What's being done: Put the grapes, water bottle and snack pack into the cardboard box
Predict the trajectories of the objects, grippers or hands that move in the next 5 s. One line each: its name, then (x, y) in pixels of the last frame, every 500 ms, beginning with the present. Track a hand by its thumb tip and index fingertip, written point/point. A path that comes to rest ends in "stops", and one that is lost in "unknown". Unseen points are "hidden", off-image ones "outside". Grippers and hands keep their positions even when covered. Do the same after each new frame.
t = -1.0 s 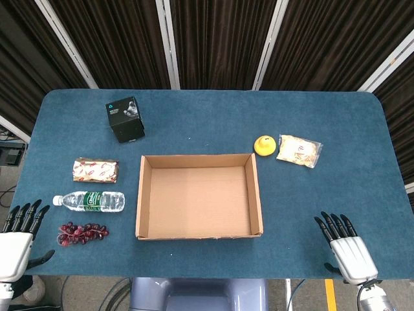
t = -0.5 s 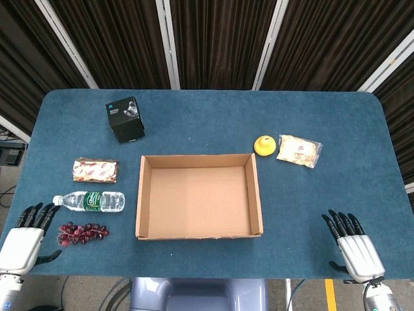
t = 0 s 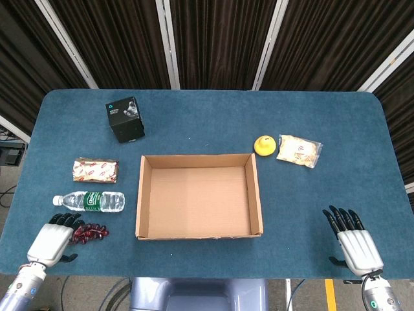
bunch of dark red grapes: (82, 234) (83, 232) (92, 228) (121, 221) (162, 209) (176, 211) stops
clear water bottle with green label: (91, 201) (91, 201) (91, 201) (91, 201) (91, 201) (91, 201) (91, 201) (91, 201) (91, 200) (93, 198) (92, 189)
left robot hand: (77, 255)/(84, 222) (79, 247)/(86, 219) (87, 237)/(94, 214) (115, 230)/(121, 207) (156, 215)/(163, 191) (150, 219)/(166, 179) (86, 218)/(94, 173) (73, 219)/(79, 178) (90, 215)/(94, 182) (98, 209)/(99, 185) (101, 201)/(98, 174)
right robot hand: (329, 258)/(323, 210) (333, 254)/(328, 207) (334, 251)/(331, 204) (337, 248)/(335, 202) (343, 245)/(344, 198) (345, 247)/(346, 199) (343, 246)/(342, 200) (338, 249)/(336, 203) (336, 251)/(333, 205) (336, 253)/(332, 206) (334, 253)/(330, 206)

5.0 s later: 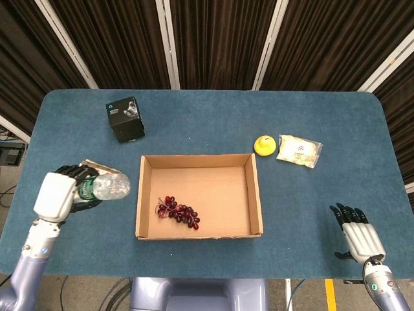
clear water bottle with green label: (92, 189) (173, 183) (206, 200) (221, 203) stops
gold snack pack with red pattern: (98, 177) (98, 177) (98, 177) (98, 177) (98, 177) (98, 177) (98, 177) (98, 177) (95, 175) (95, 171) (144, 178)
left robot hand: (101, 201)/(98, 174) (175, 196)/(180, 168) (193, 213)/(204, 182) (183, 220)/(199, 176) (100, 214)/(103, 165) (81, 211)/(82, 168) (89, 196)/(89, 155) (99, 192)/(100, 157) (99, 185)/(97, 165) (101, 181)/(96, 161) (147, 189)/(148, 166)
right robot hand: (334, 253)/(330, 206) (339, 252)/(336, 204) (342, 253)/(339, 205) (341, 254)/(337, 207) (338, 255)/(334, 207) (332, 256)/(326, 210) (333, 254)/(328, 208) (334, 253)/(330, 207) (333, 254)/(329, 208) (332, 256)/(326, 210) (335, 255)/(331, 208)

